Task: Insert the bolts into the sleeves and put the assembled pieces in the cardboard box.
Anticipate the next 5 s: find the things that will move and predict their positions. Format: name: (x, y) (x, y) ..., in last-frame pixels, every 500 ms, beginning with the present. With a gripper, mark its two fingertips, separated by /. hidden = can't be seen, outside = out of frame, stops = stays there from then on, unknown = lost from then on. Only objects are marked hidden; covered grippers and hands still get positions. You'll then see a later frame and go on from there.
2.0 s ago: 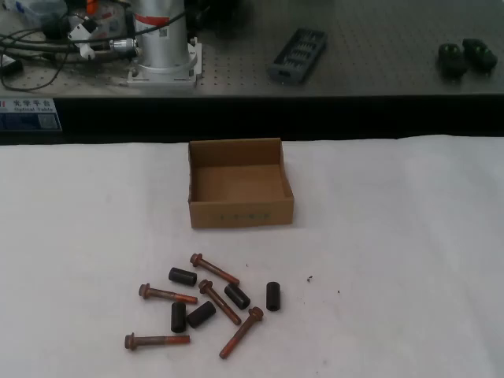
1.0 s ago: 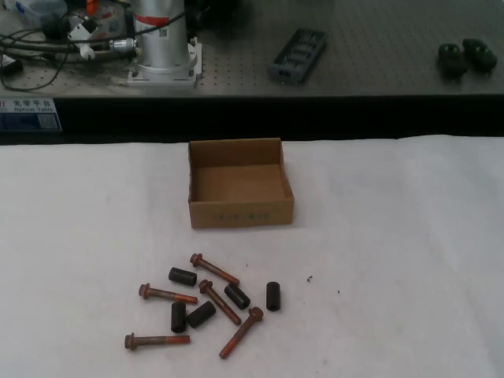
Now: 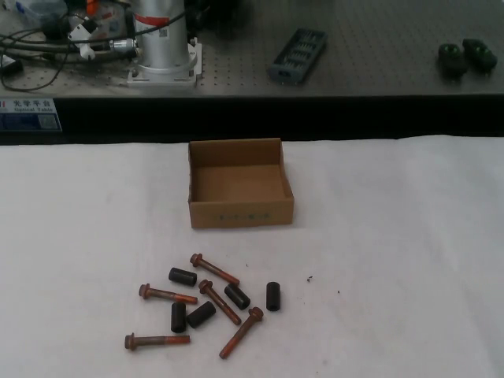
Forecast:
rusty flange bolt: (157, 341) (157, 341) (157, 341) (157, 341) (157, 341) (157, 341) (157, 341) (157, 341) (157, 341) (159, 338) (169, 312)
robot's right gripper: outside outside (382, 221)/(384, 220) (249, 225)/(251, 223) (179, 271)/(185, 255) (146, 322)/(153, 301) (147, 346)/(156, 323) (128, 352)/(138, 329) (136, 352)/(145, 331) (150, 345)/(154, 338) (155, 323)/(157, 319)

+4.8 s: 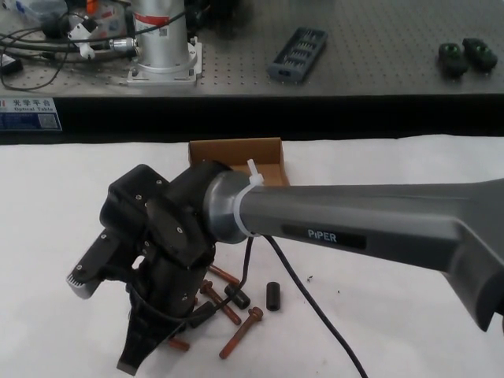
rusty flange bolt: (160, 338) (183, 272) (299, 258) (416, 244) (466, 228) (492, 214) (493, 219) (493, 223) (493, 223) (493, 223) (497, 186)
robot's left gripper: outside outside (45, 202)/(45, 238) (173, 183)/(170, 213) (196, 176)/(195, 202) (198, 211)/(202, 235) (215, 244)/(218, 268) (207, 245)/(211, 268) (202, 253)/(206, 274) (207, 263)/(211, 283) (212, 263)/(214, 276)
robot's right gripper: (150, 340)/(152, 336) (196, 264)/(199, 261) (291, 234)/(295, 232) (434, 230)/(438, 228) (488, 198)/(492, 197) (488, 198)/(493, 197) (488, 198)/(493, 197) (491, 209)/(495, 208) (491, 209)/(495, 208) (491, 209)/(495, 208) (499, 193)/(502, 192)

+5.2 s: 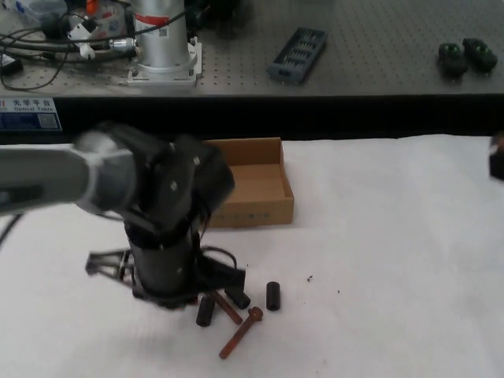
rusty flange bolt: (499, 161) (502, 180) (449, 192) (396, 205) (382, 217) (358, 200) (350, 191) (354, 196) (359, 195) (366, 183) (367, 180)
black cylindrical sleeve: hidden hidden hidden (306, 317) (326, 303) (338, 273) (339, 274) (332, 257) (329, 249) (332, 252) (334, 253)
robot's left gripper: (208, 248)/(208, 262) (279, 103)/(276, 122) (283, 178)/(284, 200) (305, 231)/(306, 251) (336, 231)/(338, 249) (334, 204)/(340, 224) (334, 204)/(341, 224) (329, 193)/(336, 213) (322, 177)/(330, 198) (324, 182)/(332, 202) (324, 182)/(332, 202)
robot's right gripper: outside outside (477, 120)/(477, 119) (391, 142)/(392, 137) (384, 198)/(385, 192) (351, 176)/(351, 171) (349, 174)/(349, 169) (346, 193)/(346, 187) (368, 164)/(368, 158) (371, 159)/(370, 153) (366, 164)/(366, 159)

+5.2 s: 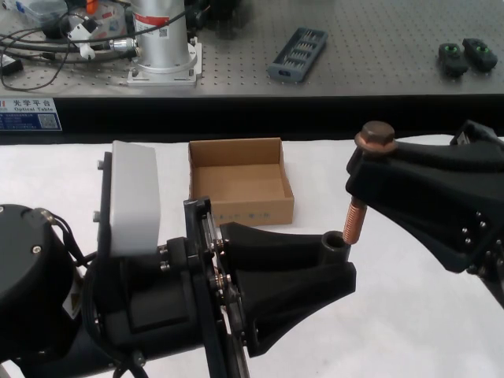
rusty flange bolt: (365, 181) (358, 189) (351, 197) (334, 213) (339, 222) (301, 215) (251, 160) (217, 119) (240, 129) (235, 147) (222, 166)
black cylindrical sleeve: (334, 253) (335, 259) (335, 265) (331, 264) hidden (302, 206) (254, 146) (220, 102) (243, 116) (237, 136) (224, 157)
robot's left gripper: (324, 182)/(332, 202) (324, 182)/(332, 202) (328, 191)/(335, 211) (327, 194)/(334, 214) (320, 175)/(327, 196) (280, 115)/(291, 136) (267, 32)/(270, 57) (248, 27)/(248, 47) (265, 54)/(264, 69) (240, 65)/(241, 77) (233, 116)/(233, 128)
robot's right gripper: (366, 164)/(366, 159) (359, 164)/(359, 159) (348, 182)/(348, 177) (326, 201)/(326, 196) (325, 240)/(319, 209) (405, 167)/(401, 141) (475, 151)/(474, 149) (460, 241)/(462, 239) outside stops

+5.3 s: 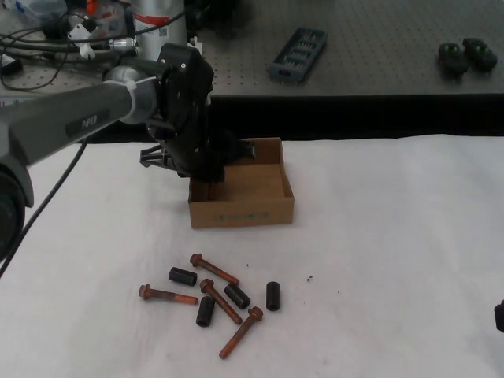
rusty flange bolt: (214, 178) (217, 184) (220, 190) (220, 190) (220, 190) (220, 190) hidden hidden hidden hidden hidden
black cylindrical sleeve: (216, 169) (219, 177) (221, 185) (221, 185) (221, 185) (221, 185) hidden hidden hidden hidden hidden
robot's left gripper: (228, 119)/(229, 130) (229, 120)/(229, 132) (231, 118)/(232, 130) (230, 102)/(231, 122) (196, 43)/(196, 60) (156, 108)/(155, 127) (75, 209)/(76, 232) outside outside stops
robot's right gripper: outside outside outside outside outside (374, 205)/(375, 204) (237, 256)/(245, 244) (170, 274)/(177, 262) (150, 285)/(157, 273) (156, 303)/(163, 290) (159, 298)/(161, 295)

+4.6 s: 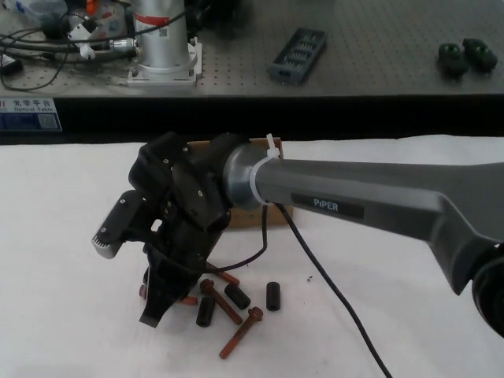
rusty flange bolt: (168, 295) (169, 295) (176, 203) (343, 210) hidden hidden hidden hidden hidden hidden (374, 176)
black cylindrical sleeve: (206, 312) (206, 312) (206, 312) (206, 312) (206, 312) (207, 312) (207, 313) (208, 316) (229, 264) (232, 251) (229, 251)
robot's left gripper: outside outside outside (102, 254)/(96, 278) (203, 203)/(196, 221) (234, 228)/(229, 244) (243, 242)/(237, 258) (241, 260)/(237, 273) (250, 215)/(246, 228) (284, 135)/(280, 155) (228, 163)/(235, 186)
robot's right gripper: (156, 302)/(162, 290) (159, 295)/(161, 291) (173, 199)/(177, 196) (356, 211)/(360, 209) outside outside outside outside outside (479, 208)/(482, 205) (381, 158)/(380, 156)

